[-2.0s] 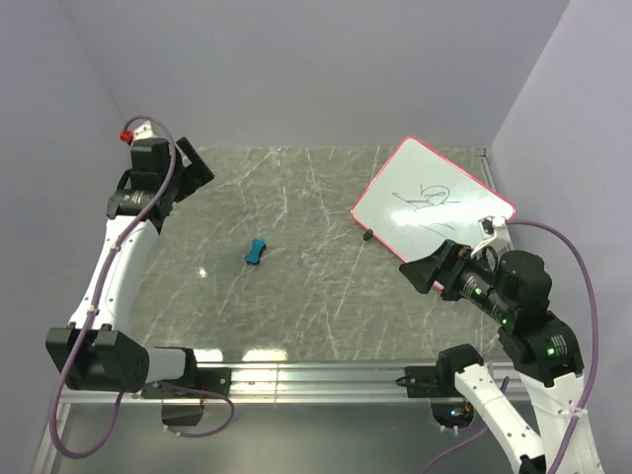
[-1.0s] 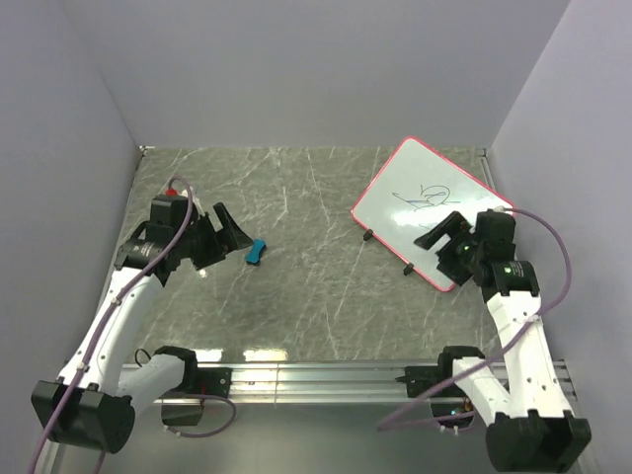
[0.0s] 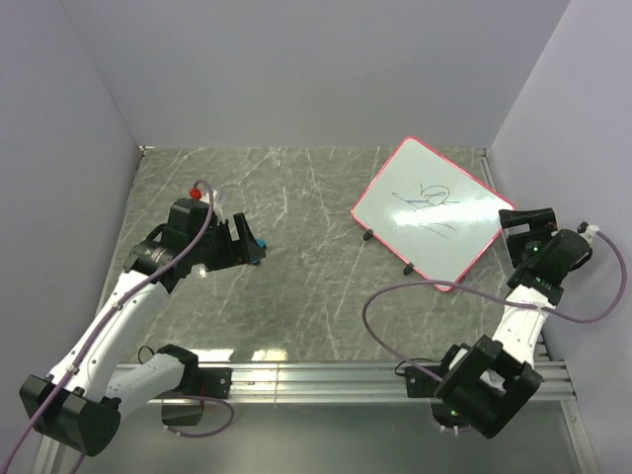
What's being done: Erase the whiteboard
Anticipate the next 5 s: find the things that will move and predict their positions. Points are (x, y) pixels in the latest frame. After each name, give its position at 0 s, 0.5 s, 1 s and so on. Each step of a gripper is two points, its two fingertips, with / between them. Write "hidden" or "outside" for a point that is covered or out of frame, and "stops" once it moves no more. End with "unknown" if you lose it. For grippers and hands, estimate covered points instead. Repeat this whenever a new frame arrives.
red-framed whiteboard: (431, 212) (429, 211) (419, 205) (408, 197) (397, 198) (386, 199) (340, 215) (342, 220) stops
robot's left gripper: (237, 260)/(264, 253) (240, 266)/(266, 260) (243, 267)/(270, 262) (243, 269)/(272, 263) (243, 268)/(271, 262) (239, 265)/(267, 259) (236, 264)/(264, 256) (235, 266)/(265, 261) (252, 239)/(277, 239) (250, 237)/(271, 237) (250, 249)/(268, 249)
robot's right gripper: (504, 210)/(511, 236) (480, 228)/(485, 250) (457, 218)/(464, 233) (441, 219)/(443, 223) (429, 227)/(431, 229) (396, 241)/(396, 241) (366, 252)/(366, 252) (368, 257)/(368, 257) stops

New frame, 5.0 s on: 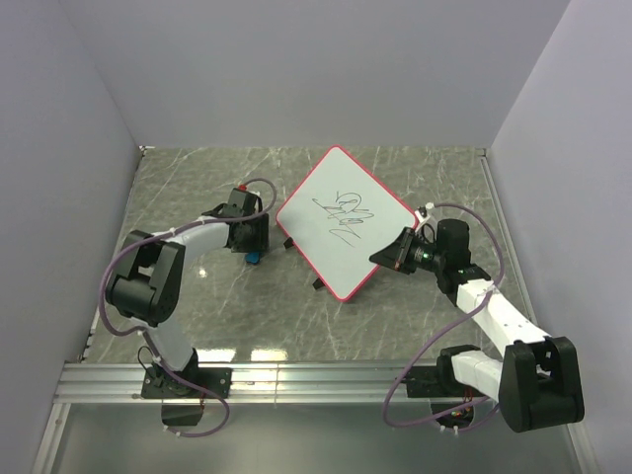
blue bone-shaped eraser: (256, 252) (274, 243) (307, 226) (340, 245) (347, 241) (344, 244) (352, 237) (366, 230) (368, 224) (342, 220) (357, 244)
red-framed whiteboard: (343, 222) (342, 220) (341, 215) (342, 207) (348, 199) (348, 202) stops
robot's left gripper: (250, 250)/(268, 249) (261, 248)/(262, 248) (310, 223)/(311, 223) (351, 245)/(351, 246) (350, 238)/(351, 239) (346, 241)/(347, 241) (353, 236)/(354, 236) (366, 230)/(367, 230) (370, 222)/(371, 222) (343, 219)/(344, 219) (363, 250)/(364, 250)
robot's right gripper: (371, 257)/(372, 257) (370, 256)/(370, 256) (368, 251)/(368, 251) (370, 234)/(370, 234) (378, 230)/(378, 231) (376, 240)/(377, 241) (377, 247)/(379, 248) stops

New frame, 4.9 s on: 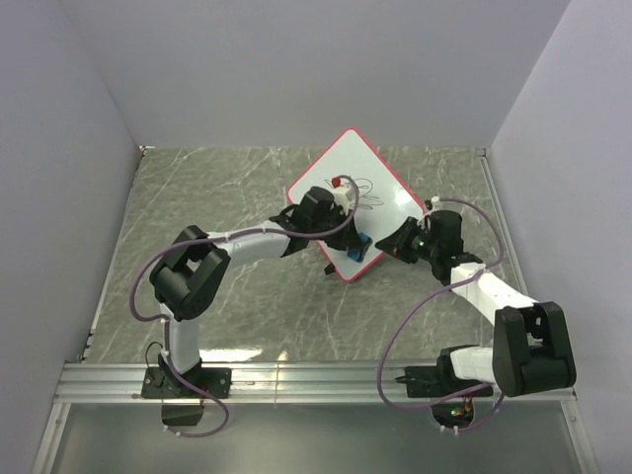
blue bone-shaped eraser: (359, 247) (343, 223) (329, 202) (361, 224) (310, 177) (324, 201) (349, 212) (306, 199) (356, 223) (359, 221) (367, 224)
robot's left gripper: (362, 246)/(363, 246) (344, 221)/(345, 221) (332, 201)/(333, 201) (363, 221)/(363, 221) (312, 175)/(313, 175) (324, 197)/(325, 197) (354, 213)/(355, 213) (301, 193)/(302, 193) (363, 225)/(364, 225) (365, 191)/(366, 191) (371, 227)/(372, 227)

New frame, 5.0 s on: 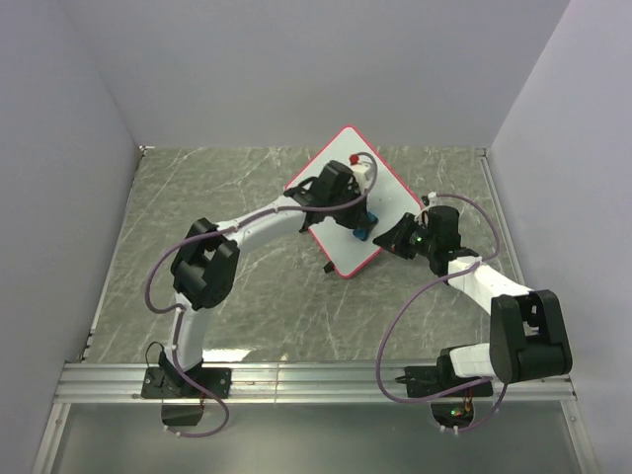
blue bone-shaped eraser: (365, 226) (386, 199) (368, 205) (345, 200) (393, 205) (341, 179) (352, 181) (364, 186) (335, 179) (350, 173) (343, 183)
robot's left gripper: (368, 225)/(369, 226) (387, 198)/(388, 198) (368, 204)/(368, 205) (348, 200)/(349, 200) (395, 203)/(396, 204) (346, 179)/(347, 179) (335, 179)/(336, 179) (374, 188)/(375, 188) (328, 175)/(328, 175) (352, 171)/(353, 170) (308, 178)/(309, 178)

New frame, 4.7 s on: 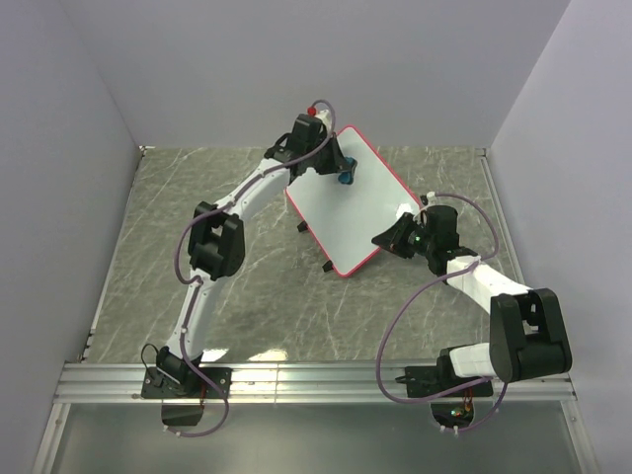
blue bone-shaped eraser: (348, 171) (341, 191) (338, 215) (353, 253) (345, 261) (317, 243) (279, 219) (266, 218) (258, 231) (247, 248) (247, 252)
robot's left gripper: (347, 169)/(348, 169) (297, 191)/(298, 190) (347, 214)/(348, 214) (354, 263)/(355, 263) (352, 263)/(353, 263) (329, 247)/(330, 247) (272, 212)/(273, 212) (263, 222)/(264, 221) (258, 226)/(259, 226) (236, 245)/(255, 241) (233, 243)/(265, 237)
robot's right gripper: (374, 242)/(376, 244) (372, 241)/(375, 242) (374, 241)/(376, 243) (374, 241)/(377, 243) (374, 241)/(377, 242) (373, 241)/(375, 242) (372, 241)/(374, 242) (375, 251)/(385, 256) (376, 262)/(397, 272) (385, 272)/(407, 281) (387, 273)/(409, 283)

